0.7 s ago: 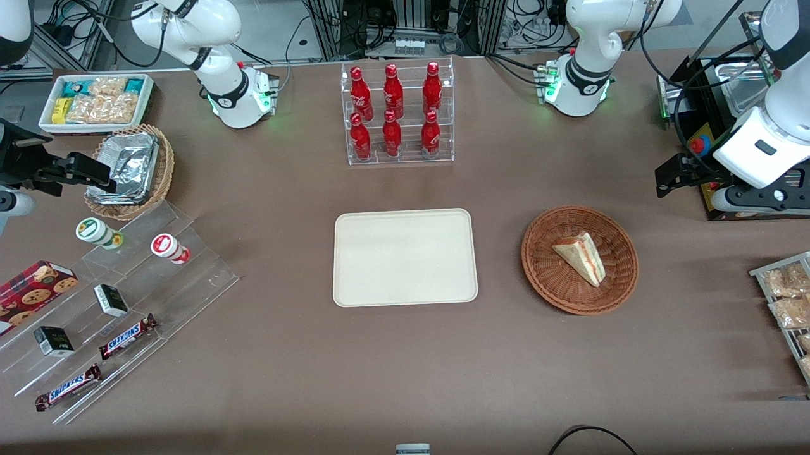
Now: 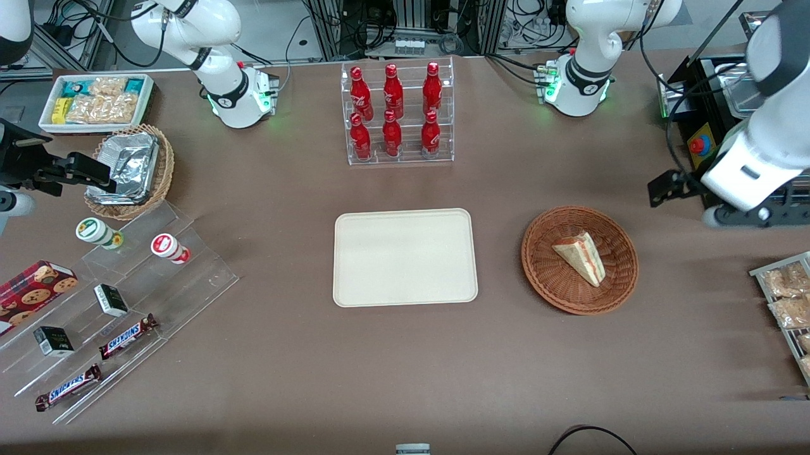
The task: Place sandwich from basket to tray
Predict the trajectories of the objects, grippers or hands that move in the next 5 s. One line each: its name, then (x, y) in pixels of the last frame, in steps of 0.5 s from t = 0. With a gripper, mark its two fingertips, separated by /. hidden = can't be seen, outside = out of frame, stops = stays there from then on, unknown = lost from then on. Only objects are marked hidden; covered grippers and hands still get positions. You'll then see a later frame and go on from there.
triangular sandwich: (581, 258) (581, 258) (581, 258) (581, 258) (580, 264) (557, 263) (510, 258) (443, 254) (411, 251) (403, 250) (402, 249)
gripper: (652, 204)/(703, 203) (612, 252)/(649, 240) (586, 257)/(612, 239) (572, 260)/(597, 242) (571, 259)/(583, 250) (581, 255)/(589, 250) (503, 241)/(510, 239) (433, 232)/(439, 232) (404, 235)/(410, 235) (399, 239)/(404, 239) (386, 240)/(410, 240)

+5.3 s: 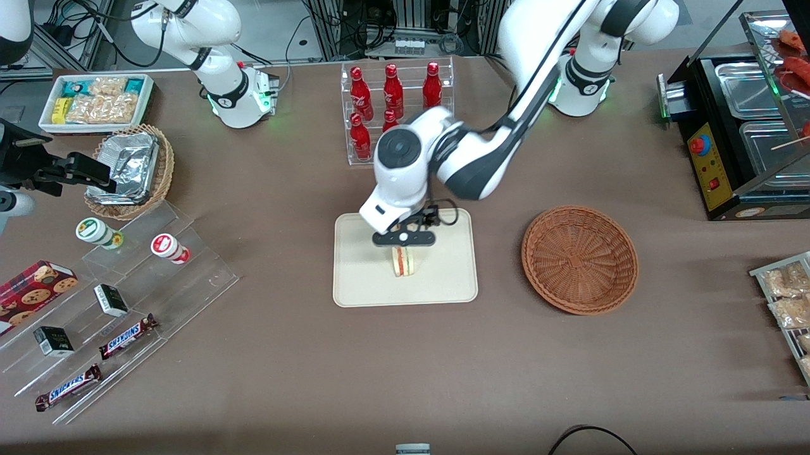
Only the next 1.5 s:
gripper: (388, 229)/(425, 229) (462, 225)/(506, 215) (566, 203)/(615, 194) (648, 185)/(702, 184)

